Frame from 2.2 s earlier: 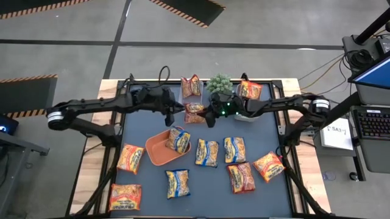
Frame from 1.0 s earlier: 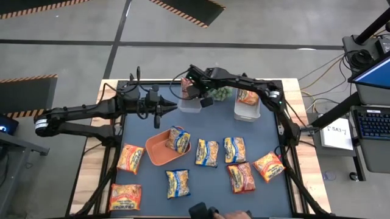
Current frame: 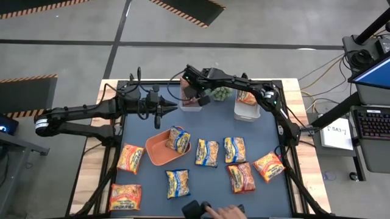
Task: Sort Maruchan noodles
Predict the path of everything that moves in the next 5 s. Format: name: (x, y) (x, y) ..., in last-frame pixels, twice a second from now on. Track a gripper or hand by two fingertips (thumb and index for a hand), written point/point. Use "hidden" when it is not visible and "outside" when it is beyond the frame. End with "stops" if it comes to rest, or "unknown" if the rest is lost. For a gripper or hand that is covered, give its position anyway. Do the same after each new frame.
human hand: (210, 218)/(206, 207) (216, 218)/(213, 214) outside outside outside outside outside outside outside outside outside
robot's left gripper: (177, 105)/(177, 107) (177, 107)/(177, 109) (176, 119)/(176, 121) (175, 137)/(175, 139) (176, 160)/(175, 162) (171, 190)/(171, 192) (172, 196)/(172, 198) (173, 194)/(173, 196) (173, 193)/(173, 195) stops
robot's right gripper: (194, 93)/(192, 88) (195, 91)/(194, 86) (197, 112)/(197, 110) (200, 137)/(200, 136) (206, 155)/(206, 154) (205, 173)/(205, 172) (203, 184)/(205, 179) (189, 179)/(192, 171) (186, 171)/(190, 164) (182, 176)/(185, 170) (177, 181)/(180, 176)

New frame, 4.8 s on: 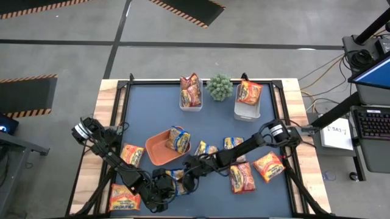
blue ramen packet: (177, 182) (177, 184) (178, 180) (177, 148) (175, 140) (173, 142) (172, 147) (171, 147) (167, 149) stops
robot's left gripper: (173, 191)/(174, 193) (173, 193)/(173, 195) (171, 188)/(171, 191) (162, 152)/(162, 155) (160, 151)/(160, 153) (161, 152)/(162, 154) (165, 155)/(166, 156) (166, 154)/(167, 156) (166, 154)/(167, 156) (166, 151)/(167, 153) (167, 150)/(168, 152)
robot's right gripper: (177, 182)/(180, 175) (178, 181)/(179, 178) (180, 181)/(180, 177) (180, 140)/(183, 137) (179, 139)/(183, 136) (176, 143)/(179, 140) (174, 145)/(178, 141) (173, 148)/(177, 142) (181, 151)/(183, 146) (187, 156)/(188, 151) (200, 157)/(200, 154)

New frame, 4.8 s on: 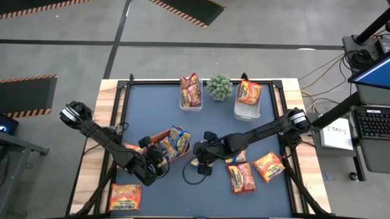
blue ramen packet: (204, 157) (204, 157) (204, 157) (203, 157) (200, 160) (198, 163) (195, 167) stops
robot's left gripper: (166, 150)/(167, 151) (170, 152)/(171, 154) (174, 155)/(175, 157) (175, 155)/(175, 157) (177, 157)/(177, 159) (178, 158)/(179, 160) (179, 160)/(179, 162) (184, 168)/(184, 170) (188, 170)/(188, 172) stops
robot's right gripper: (197, 157)/(198, 153) (203, 158)/(204, 155) (207, 160)/(208, 157) (209, 156)/(210, 154) (200, 162)/(201, 160) (205, 157)/(206, 156) (197, 166)/(197, 164) (202, 166)/(203, 164) (207, 163)/(207, 161) (205, 161)/(209, 155) (202, 162)/(207, 154)

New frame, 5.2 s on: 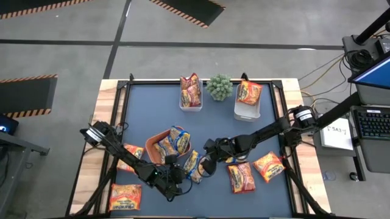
robot's right gripper: (200, 164)/(205, 155) (200, 162)/(205, 153) (200, 162)/(204, 154) (199, 163)/(204, 155) (194, 170)/(198, 161) (192, 170)/(195, 163) stops

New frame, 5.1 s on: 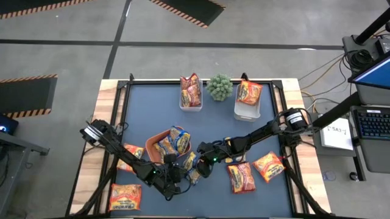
blue ramen packet: (193, 168) (191, 167) (190, 166) (191, 167) (191, 166) (191, 167) (191, 167) (191, 169) (186, 169) (176, 163) (170, 156)
robot's left gripper: (186, 171)/(186, 173) (185, 169)/(185, 171) (180, 162)/(180, 165) (175, 157)/(175, 159) (181, 170)/(182, 172) (181, 169)/(181, 172) (181, 168)/(181, 170) (179, 166)/(179, 168) (167, 146)/(167, 148) (157, 129)/(158, 131) (153, 123)/(154, 125)
robot's right gripper: (193, 167)/(194, 163) (192, 166)/(194, 162) (191, 164)/(192, 160) (194, 163)/(196, 158) (199, 159)/(200, 154) (197, 162)/(197, 150) (194, 170)/(193, 159) (194, 168)/(194, 165) (192, 170)/(191, 169) (182, 155)/(182, 154) (176, 141)/(178, 140)

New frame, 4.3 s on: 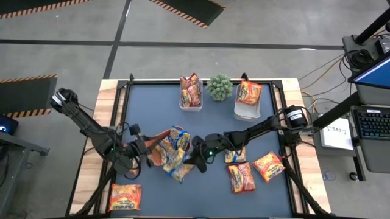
blue ramen packet: (179, 165) (172, 159) (166, 152) (160, 146) stops
robot's left gripper: (161, 137)/(162, 139) (153, 123)/(154, 125) (153, 123)/(154, 125) (153, 123)/(154, 125) (153, 123)/(154, 125) (153, 123)/(154, 125) (153, 123)/(154, 125) (154, 124)/(155, 126) (153, 124)/(155, 126) (157, 128)/(158, 130) (165, 150)/(165, 152)
robot's right gripper: (183, 163)/(183, 161) (177, 147)/(178, 146) (173, 141)/(174, 139) (165, 147)/(166, 145) (163, 148)/(168, 143) (163, 146)/(167, 141) (165, 143)/(166, 143) (166, 146)/(167, 145) (168, 145)/(169, 145) (182, 148)/(182, 147) (193, 159)/(194, 158)

